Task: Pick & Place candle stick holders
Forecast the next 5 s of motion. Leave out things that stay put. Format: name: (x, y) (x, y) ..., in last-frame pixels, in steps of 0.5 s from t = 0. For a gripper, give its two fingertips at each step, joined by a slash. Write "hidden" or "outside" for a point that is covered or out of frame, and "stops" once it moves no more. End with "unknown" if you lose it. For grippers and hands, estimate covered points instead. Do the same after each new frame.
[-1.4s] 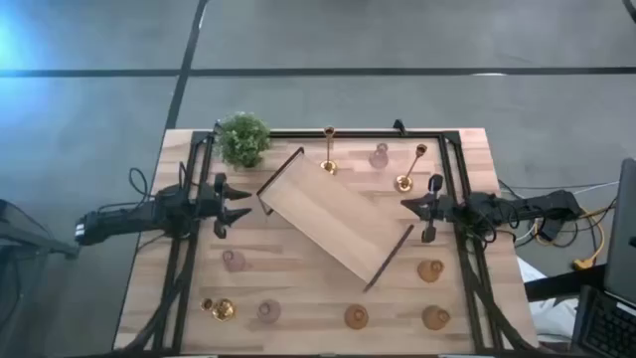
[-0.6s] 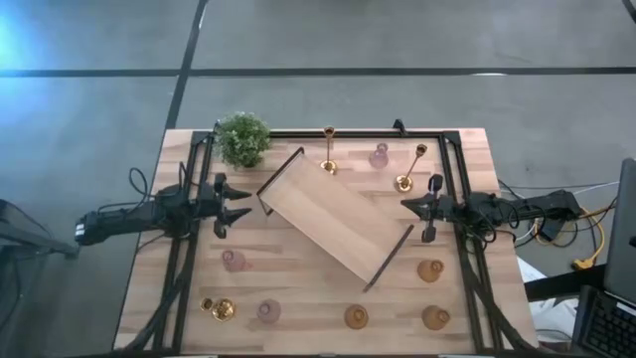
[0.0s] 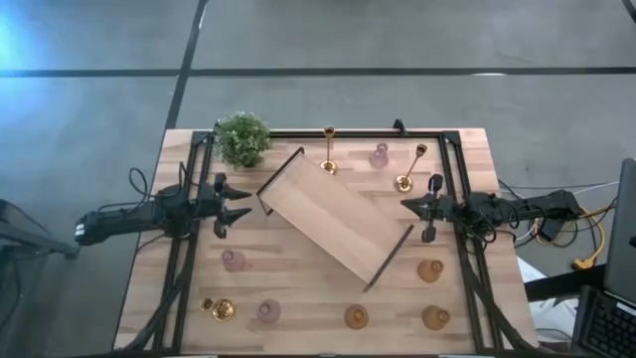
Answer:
robot's left gripper: (251, 196)/(251, 209) (251, 195)/(251, 209) (250, 193)/(250, 207) (237, 177)/(238, 191) (235, 177)/(235, 192) stops
robot's right gripper: (400, 202)/(400, 202) (400, 202)/(400, 202) (405, 197)/(405, 197) (428, 177)/(428, 177) (411, 161)/(411, 161) (415, 163)/(415, 163) (424, 171)/(425, 171) (431, 175)/(432, 173) (423, 179)/(431, 173) (422, 177)/(429, 172) (416, 173)/(424, 169)

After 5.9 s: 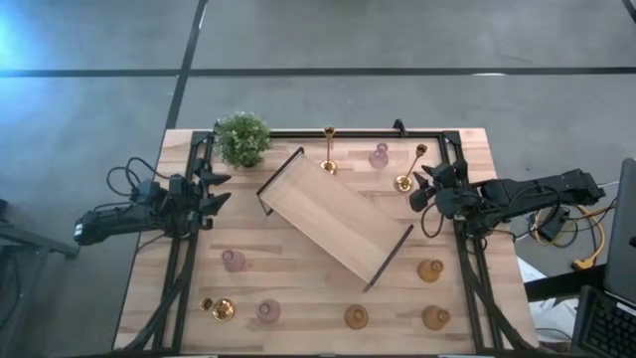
pink glass candle holder: (379, 156) (379, 156) (379, 156) (379, 156) (379, 156) (379, 156) (379, 156) (382, 158) (385, 137) (389, 115) (377, 115)
robot's left gripper: (233, 178)/(233, 194) (233, 178)/(233, 194) (233, 178)/(233, 194) (235, 179)/(235, 195) (236, 179)/(235, 195) (236, 180)/(236, 196) (237, 180)/(236, 196) (236, 180)/(236, 196) (235, 179)/(235, 195) (235, 171)/(237, 187) (289, 176)/(292, 192)
robot's right gripper: (413, 172)/(419, 167) (407, 163)/(412, 156) (402, 116)/(407, 110) (383, 111)/(386, 107) (382, 134)/(385, 130) (381, 140)/(383, 138) (384, 149)/(386, 146) (384, 150)/(384, 149) (387, 138)/(387, 137) (399, 109)/(399, 109) (384, 120)/(385, 119)

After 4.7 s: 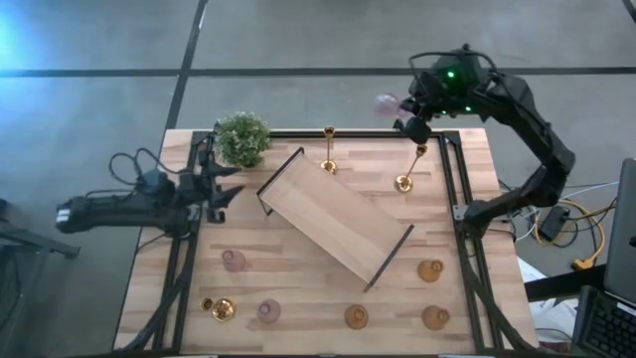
pink glass candle holder: (391, 106) (368, 120) (345, 134) (338, 141) (335, 145) (335, 145) (336, 147) (337, 148) (327, 153) (296, 160) (301, 164)
robot's left gripper: (250, 171)/(252, 188) (307, 167)/(314, 182) (330, 154)/(339, 166) (331, 140)/(341, 152) (336, 133)/(346, 146) (339, 134)/(347, 144) (341, 136)/(347, 143) (341, 137)/(347, 145) (330, 143)/(337, 150) (300, 149)/(306, 154) (302, 154)/(308, 160)
robot's right gripper: (399, 106)/(399, 106) (375, 125)/(376, 124) (358, 135)/(358, 134) (351, 141)/(351, 140) (346, 148)/(346, 147) (346, 149)/(346, 148) (345, 149)/(346, 149) (346, 156)/(347, 148) (373, 152)/(375, 140) (415, 105)/(423, 96) (422, 97)/(432, 88)

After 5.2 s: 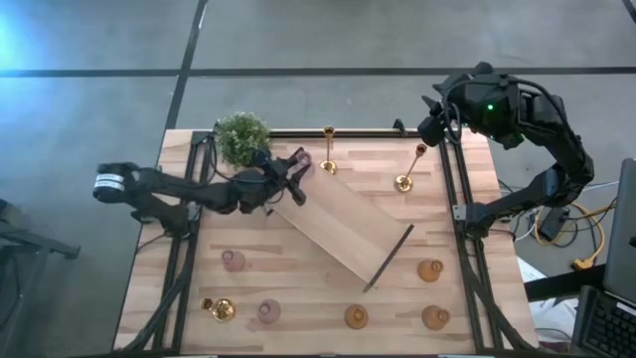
robot's left gripper: (307, 154)/(312, 160) (308, 155)/(314, 160) (306, 153)/(311, 158) (306, 153)/(312, 160) (308, 154)/(314, 161) (305, 151)/(316, 164) (299, 151)/(311, 166) (296, 176)/(298, 195) (281, 198)/(279, 216) (278, 202)/(276, 220) (279, 201)/(276, 220)
robot's right gripper: (422, 97)/(431, 88) (421, 99)/(430, 89) (421, 99)/(430, 89) (421, 98)/(430, 89) (421, 99)/(430, 89) (421, 99)/(430, 89) (422, 101)/(431, 91) (422, 101)/(430, 92) (395, 176)/(396, 168) (424, 240)/(426, 235) (441, 251)/(446, 246)

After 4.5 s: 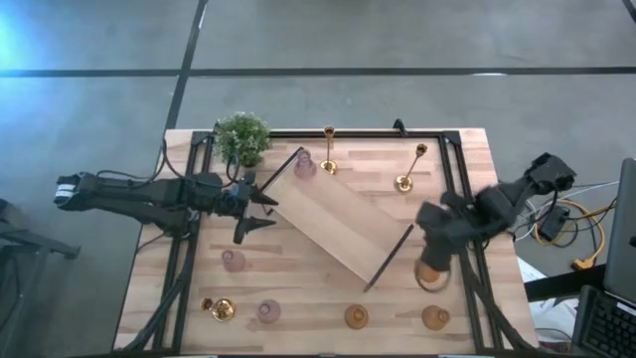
amber glass candle holder: (430, 271) (430, 271) (430, 271) (432, 271) (433, 271) (435, 268) (418, 247) (377, 203) (354, 183) (349, 180) (349, 179)
robot's left gripper: (278, 202)/(276, 220) (279, 201)/(276, 220) (279, 201)/(276, 220) (279, 201)/(276, 220) (280, 201)/(277, 221) (281, 202)/(278, 221) (282, 199)/(279, 219) (291, 176)/(294, 197) (317, 169)/(324, 189) (346, 172)/(351, 192) (361, 168)/(365, 184)
robot's right gripper: (424, 240)/(426, 235) (441, 251)/(446, 246) (437, 264)/(443, 259) (437, 267)/(442, 262) (436, 270)/(437, 269) (444, 267)/(445, 267) (432, 250)/(432, 249) (387, 203)/(387, 202) (363, 185)/(363, 184) stops

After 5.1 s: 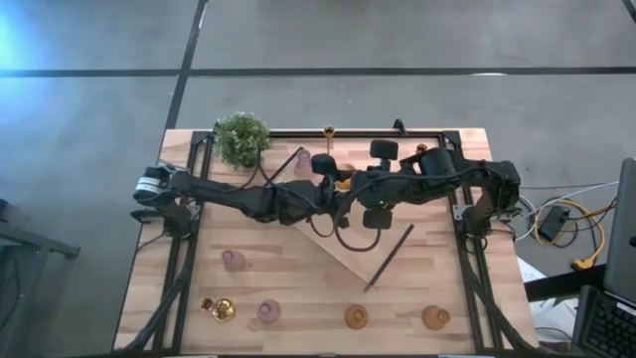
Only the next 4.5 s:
amber glass candle holder: (349, 179) (348, 179) (347, 178) (340, 177) (311, 176) (296, 182) (297, 188) stops
robot's left gripper: (362, 167)/(366, 183) (363, 170)/(366, 180) (362, 170)/(366, 179) (351, 163)/(355, 172) (316, 163)/(321, 172) (300, 169)/(306, 176) (303, 175)/(308, 182) (306, 177)/(310, 184) stops
robot's right gripper: (360, 184)/(360, 183) (359, 187)/(359, 186) (359, 189)/(360, 183) (374, 178)/(377, 166) (403, 154)/(408, 145) stops

